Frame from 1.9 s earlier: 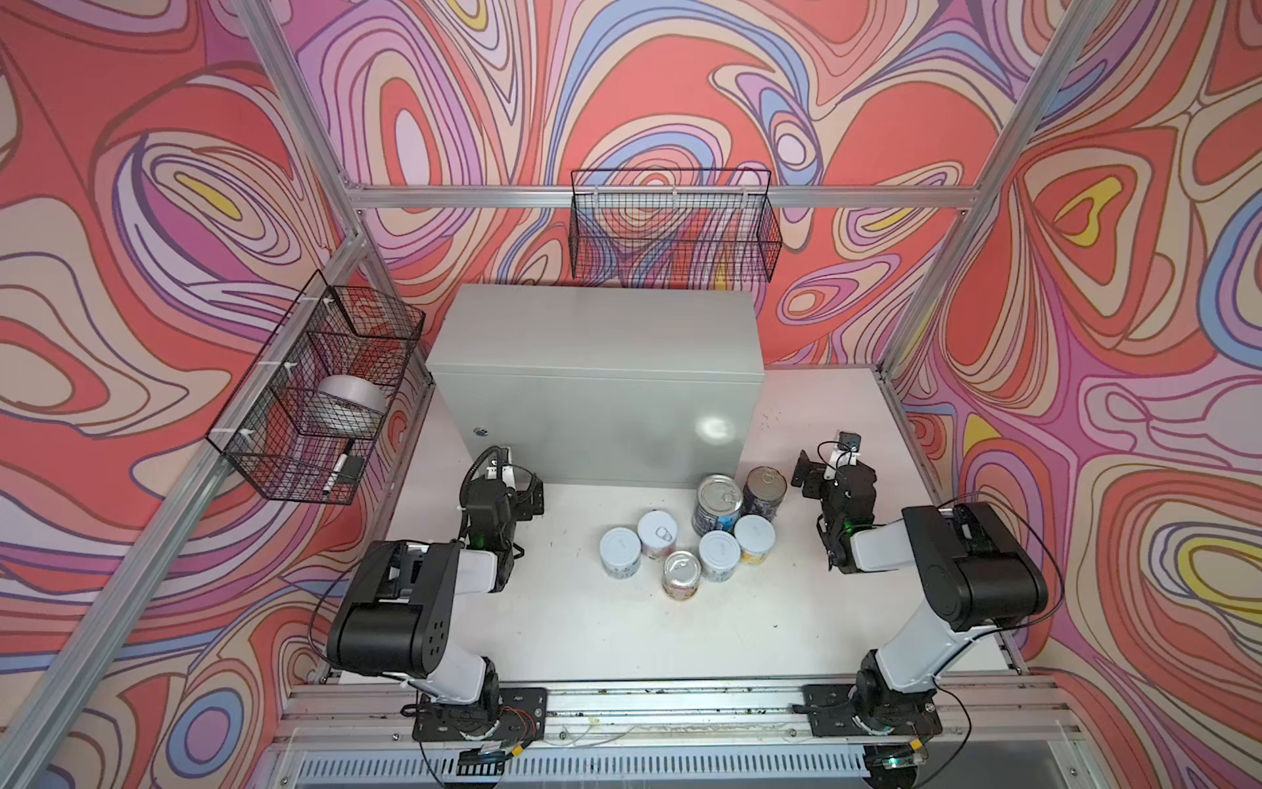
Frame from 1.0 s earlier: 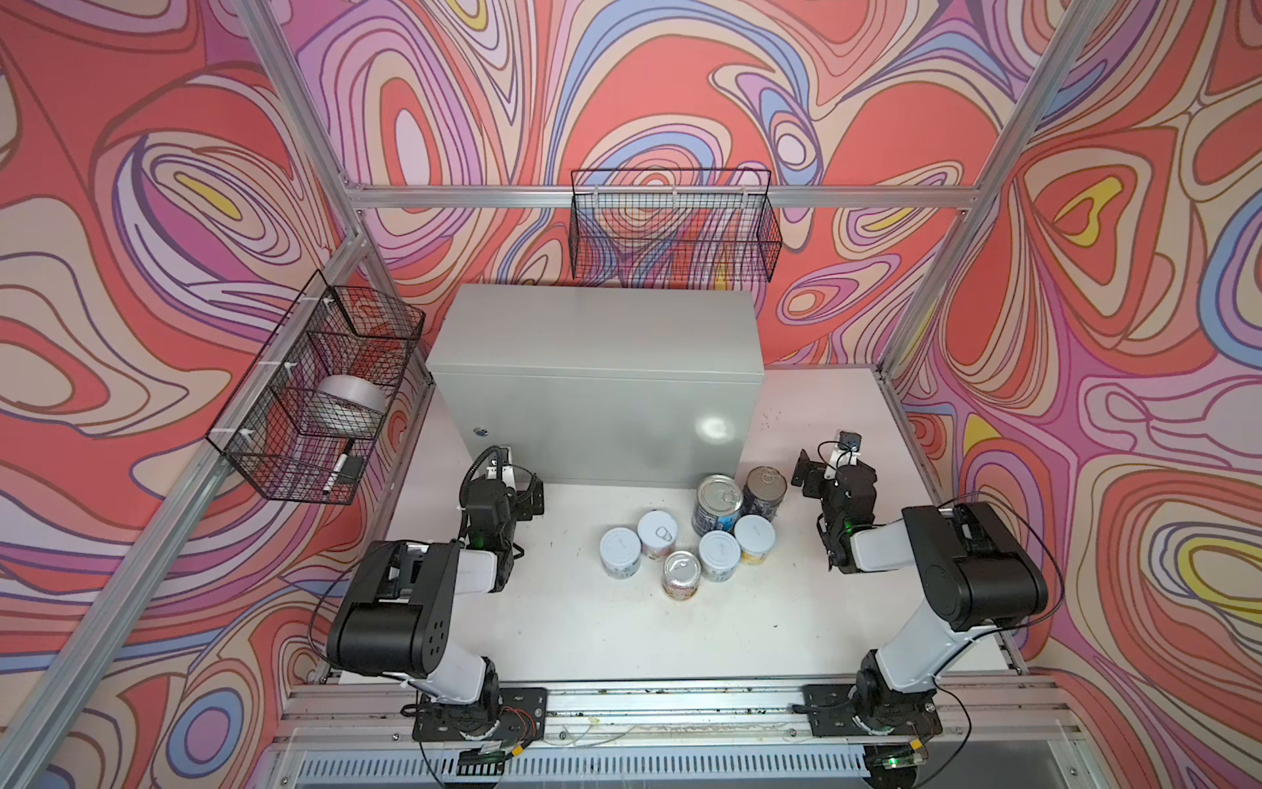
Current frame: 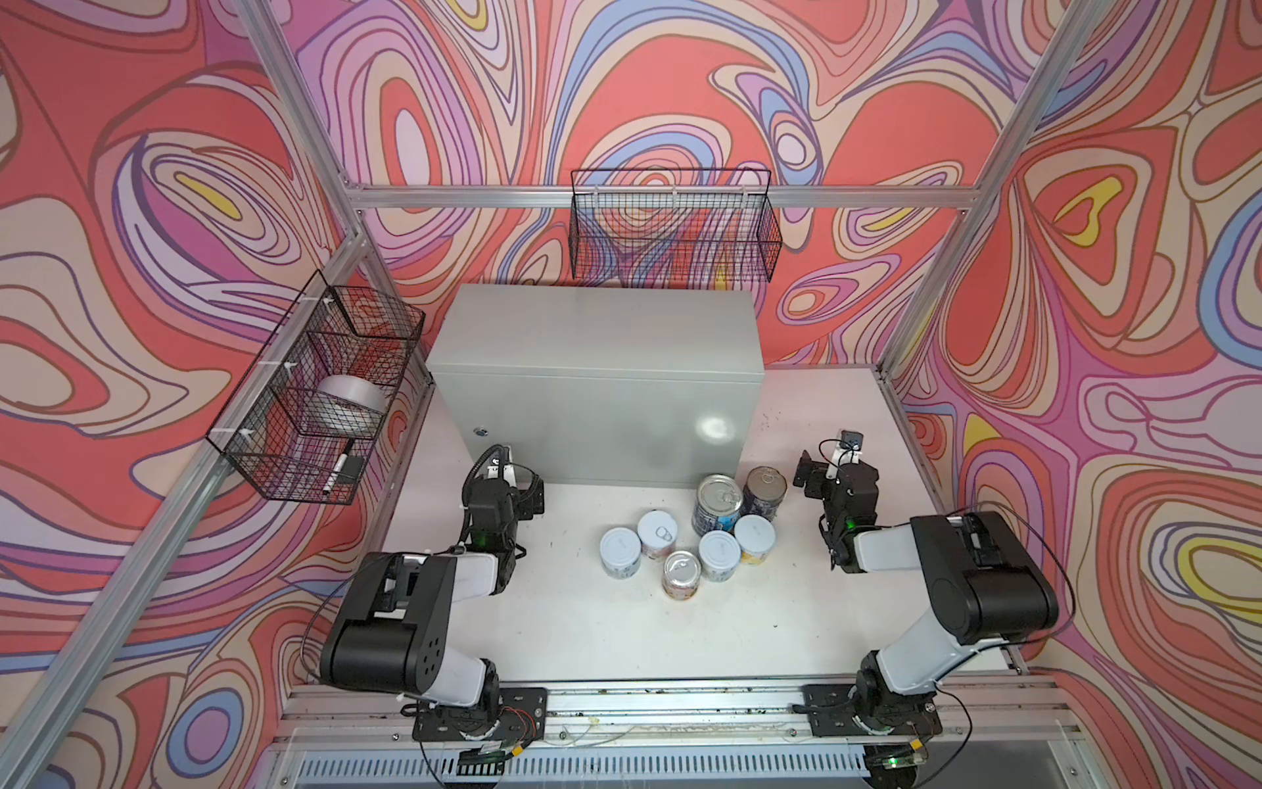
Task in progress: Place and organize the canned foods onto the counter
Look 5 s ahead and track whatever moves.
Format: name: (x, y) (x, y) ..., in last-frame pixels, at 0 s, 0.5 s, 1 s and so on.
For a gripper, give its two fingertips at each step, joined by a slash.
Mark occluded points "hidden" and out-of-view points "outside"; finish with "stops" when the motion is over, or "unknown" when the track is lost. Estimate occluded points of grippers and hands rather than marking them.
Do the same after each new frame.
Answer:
robot's left gripper: (485, 476)/(534, 475) (495, 463)/(548, 461) (509, 464)/(564, 463) (535, 483)/(590, 490) (566, 478)/(619, 491) (565, 474)/(618, 486) (564, 475)/(617, 486) (564, 476)/(617, 486) (566, 477)/(619, 487) (590, 478)/(640, 495) (639, 486)/(683, 515)
robot's right gripper: (804, 453)/(852, 461) (830, 415)/(881, 430) (823, 434)/(872, 449) (796, 443)/(841, 455) (757, 471)/(802, 473) (743, 487)/(789, 484) (747, 484)/(786, 484) (753, 481)/(789, 484) (762, 486)/(799, 492) (771, 480)/(809, 489) (773, 463)/(811, 474)

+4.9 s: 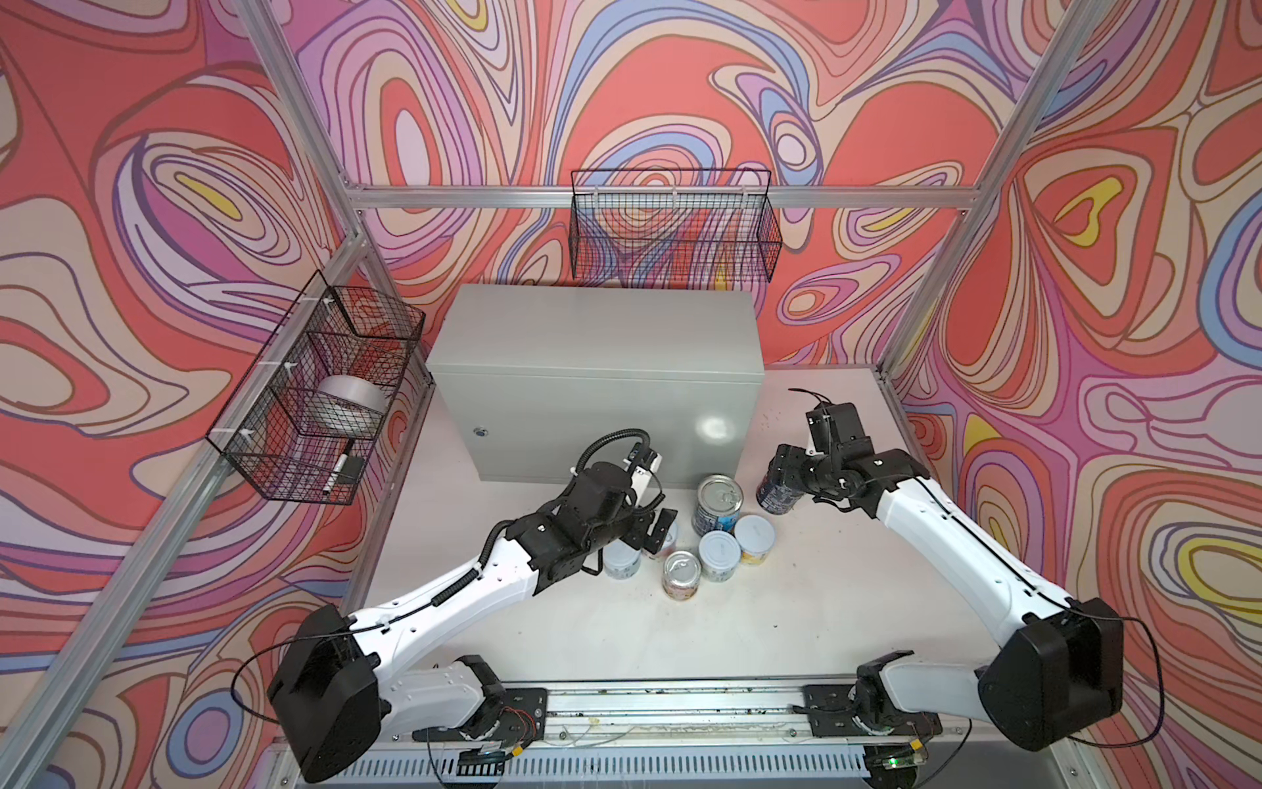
dark navy tall can: (783, 487) (778, 485) (766, 480) (750, 477) (741, 480) (737, 482) stops
robot's left gripper: (629, 485)/(674, 513) (670, 483)/(712, 515) (696, 484)/(735, 521) (708, 490)/(741, 530) (709, 487)/(740, 528) (706, 482)/(738, 520) (705, 478)/(740, 520) (705, 468)/(742, 510) (709, 464)/(745, 508) (715, 464)/(748, 509) (723, 473)/(747, 508)
robot's right gripper: (772, 465)/(810, 476) (772, 456)/(810, 467) (761, 454)/(796, 465) (748, 452)/(780, 461) (737, 456)/(763, 464) (735, 457)/(760, 463) (734, 458)/(758, 463) (733, 461)/(757, 466) stops

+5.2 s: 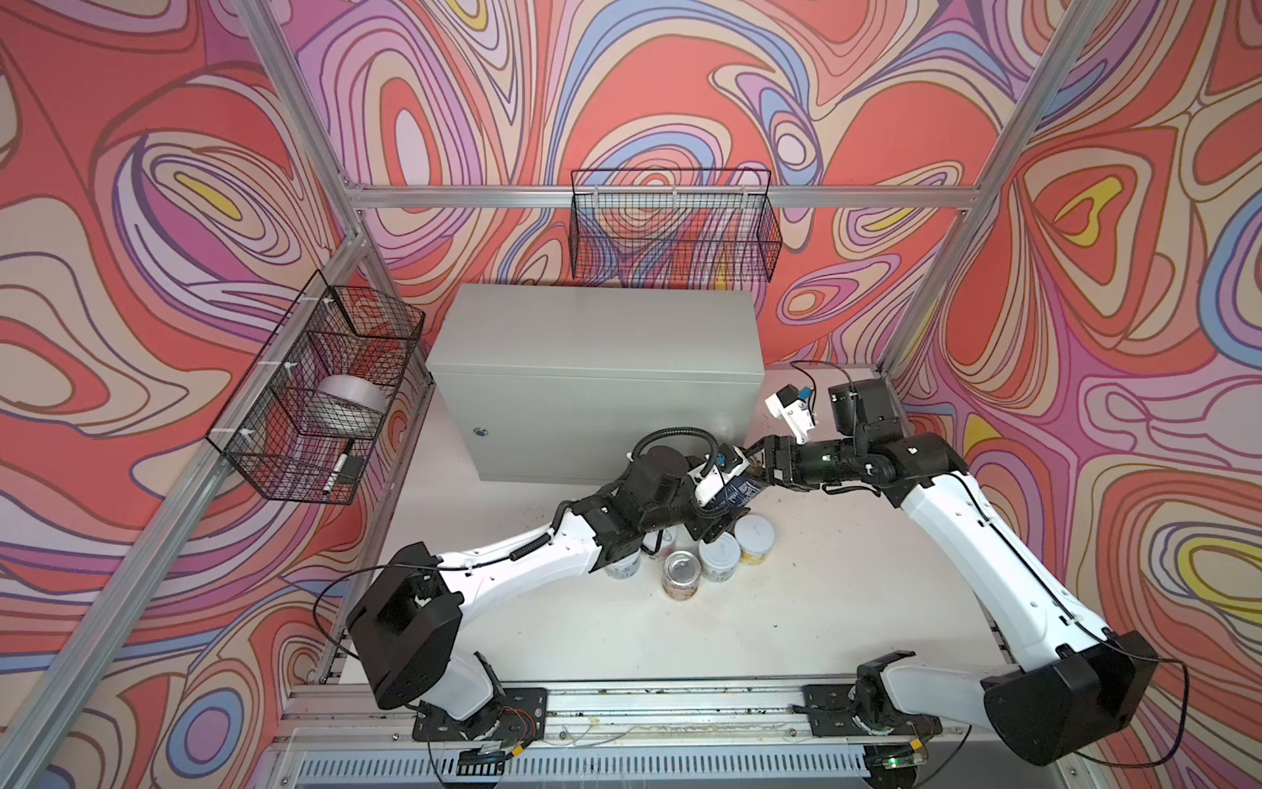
dark navy tall can: (732, 489) (730, 491) (724, 499) (706, 488) (657, 428) (571, 347) (496, 298) (491, 278) stops
robot's left gripper: (723, 473)/(747, 509) (722, 475)/(747, 511) (712, 486)/(737, 521) (693, 479)/(721, 514) (639, 416)/(681, 448) (535, 340)/(587, 351) (465, 294)/(513, 289) (477, 277)/(518, 274) (478, 275)/(520, 277) (473, 274)/(518, 277) (458, 267)/(514, 272)
robot's right gripper: (729, 466)/(752, 472) (729, 468)/(752, 473) (735, 462)/(767, 467) (738, 453)/(770, 457) (742, 450)/(767, 448) (743, 460)/(765, 450) (741, 464)/(762, 453) (747, 463)/(771, 453) (755, 464)/(782, 457) (758, 464)/(785, 462) (758, 466)/(787, 467)

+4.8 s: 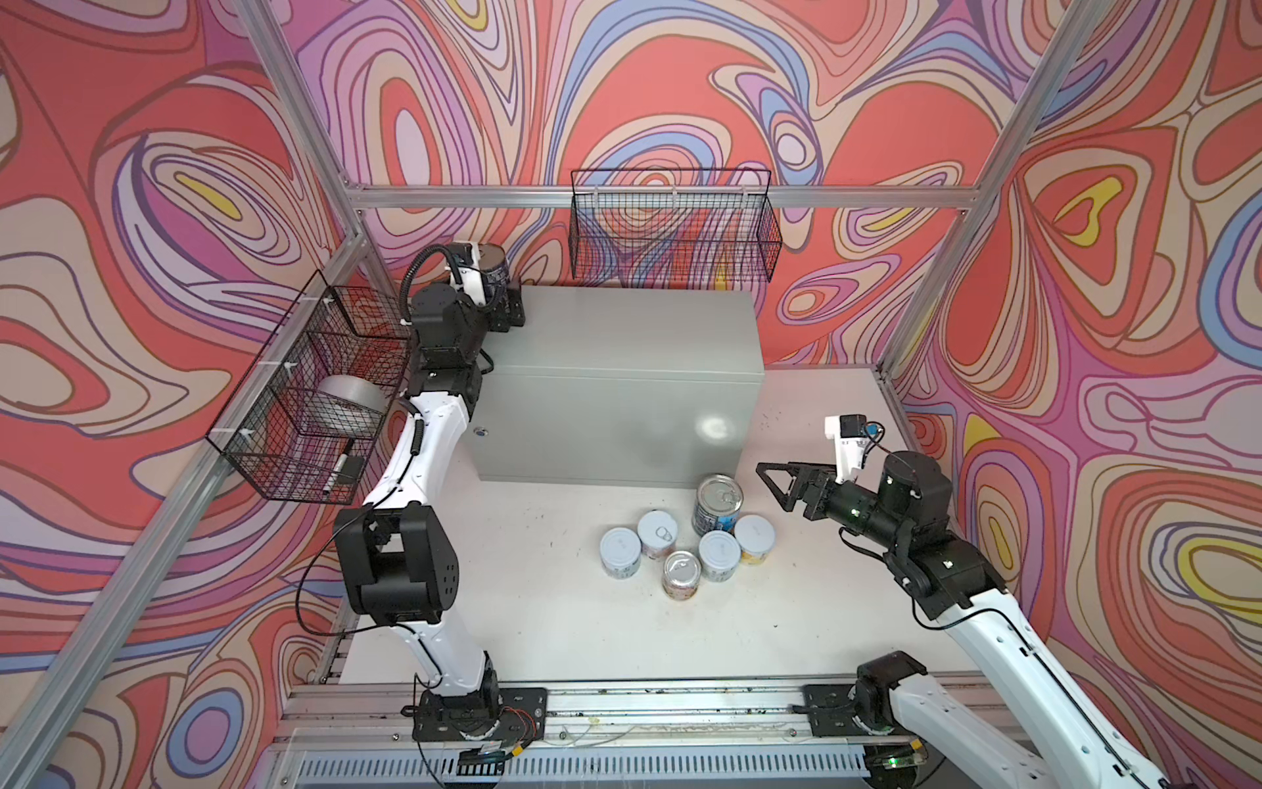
robot's left gripper: (465, 273)/(519, 278) (434, 255)/(496, 256) (424, 260)/(489, 259) (412, 286)/(481, 277) (496, 382)/(555, 392) (530, 452)/(580, 467) (540, 478)/(586, 500) (551, 483)/(595, 506) stops
robot's right gripper: (759, 466)/(787, 466) (758, 468)/(788, 470) (761, 473)/(792, 476) (751, 501)/(786, 508) (740, 504)/(773, 510) (709, 503)/(743, 505) (697, 506)/(742, 502) (694, 496)/(740, 493) stops

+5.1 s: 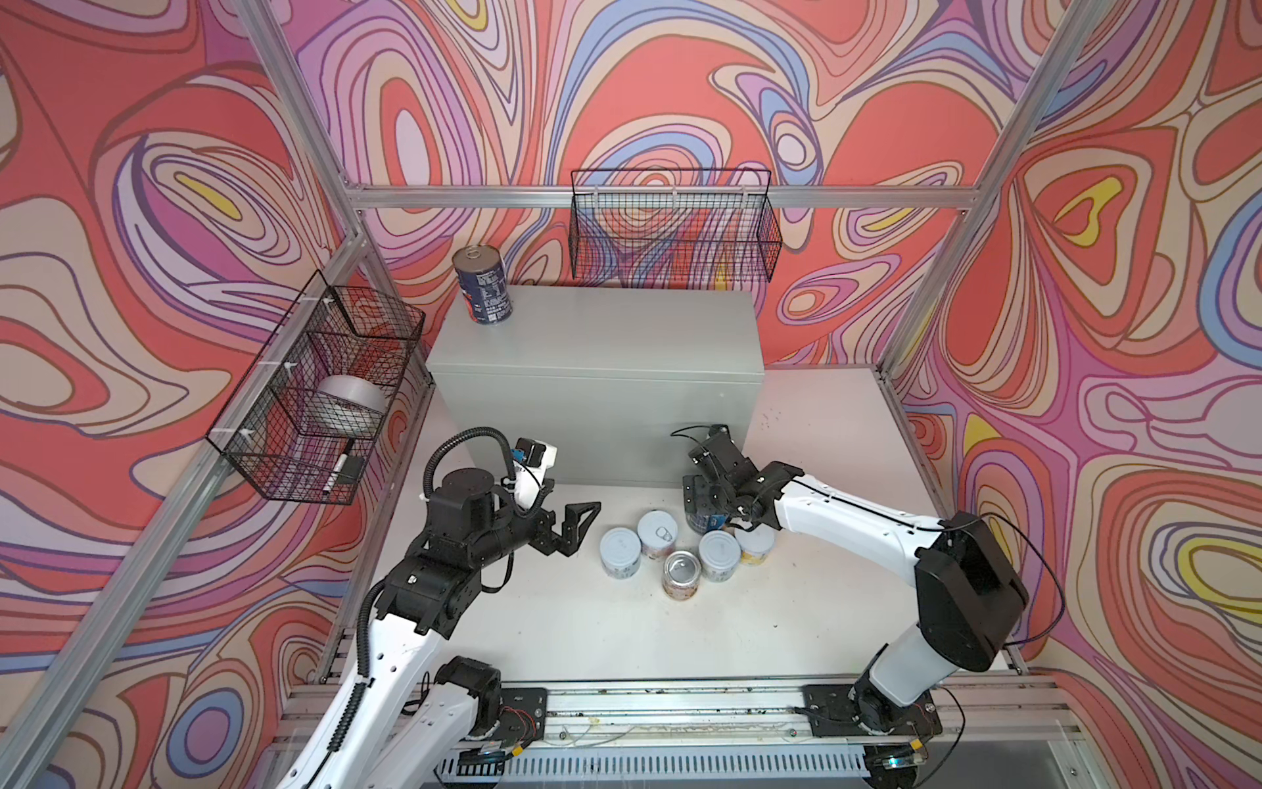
blue tall can with silver lid: (710, 503) (715, 509) (718, 507) (713, 505) (713, 506) (713, 508) (716, 509) (722, 509) (727, 508) stops
robot's left gripper: (555, 484)/(599, 506) (563, 487)/(605, 509) (585, 491)/(625, 519) (616, 498)/(655, 533) (666, 498)/(698, 540) (689, 491)/(717, 535) (705, 486)/(731, 530) (709, 489)/(733, 533) (709, 495)/(733, 539) (711, 496)/(736, 539) (720, 501)/(739, 539)
robot's right gripper: (689, 493)/(733, 489) (694, 497)/(738, 495) (703, 490)/(747, 491) (704, 488)/(747, 491) (707, 477)/(749, 482) (709, 484)/(748, 489) (711, 487)/(749, 491) (718, 487)/(756, 492) (721, 486)/(759, 493) stops

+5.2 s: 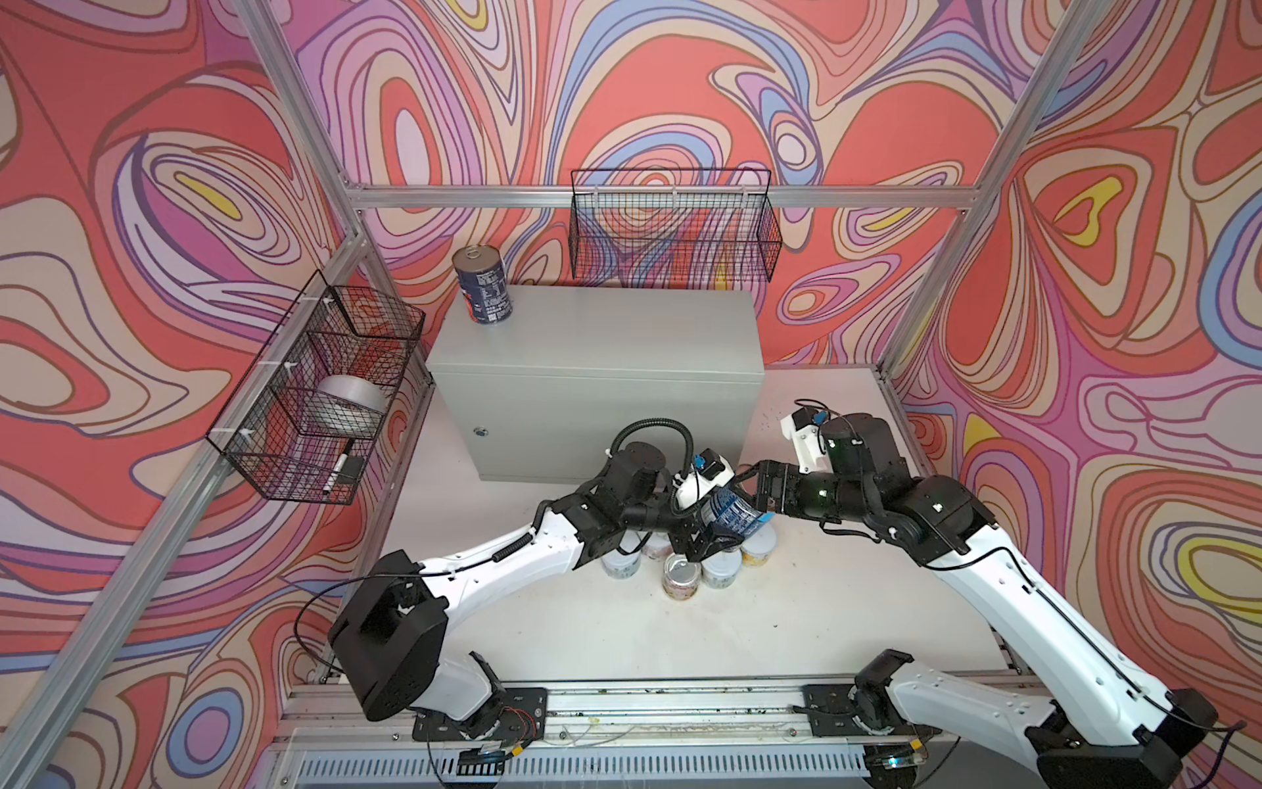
blue tall can with silver lid: (738, 509) (735, 509) (732, 503) (735, 499) (730, 496) (718, 492) (716, 485) (707, 482) (701, 475) (694, 468) (678, 456)
robot's left gripper: (722, 500)/(741, 539) (721, 500)/(741, 537) (715, 500)/(739, 532) (719, 496)/(744, 526) (716, 489)/(744, 519) (697, 495)/(728, 520) (692, 485)/(725, 511) (681, 485)/(715, 510) (673, 481)/(709, 506) (665, 473)/(701, 499) (646, 459)/(686, 484)
robot's right gripper: (731, 483)/(769, 492) (730, 481)/(768, 490) (720, 476)/(756, 483) (725, 471)/(761, 479) (728, 467)/(764, 474) (730, 471)/(762, 476) (748, 477)/(783, 481) (759, 484)/(794, 481) (761, 488)/(796, 484) (754, 485)/(788, 482) (741, 483)/(769, 477)

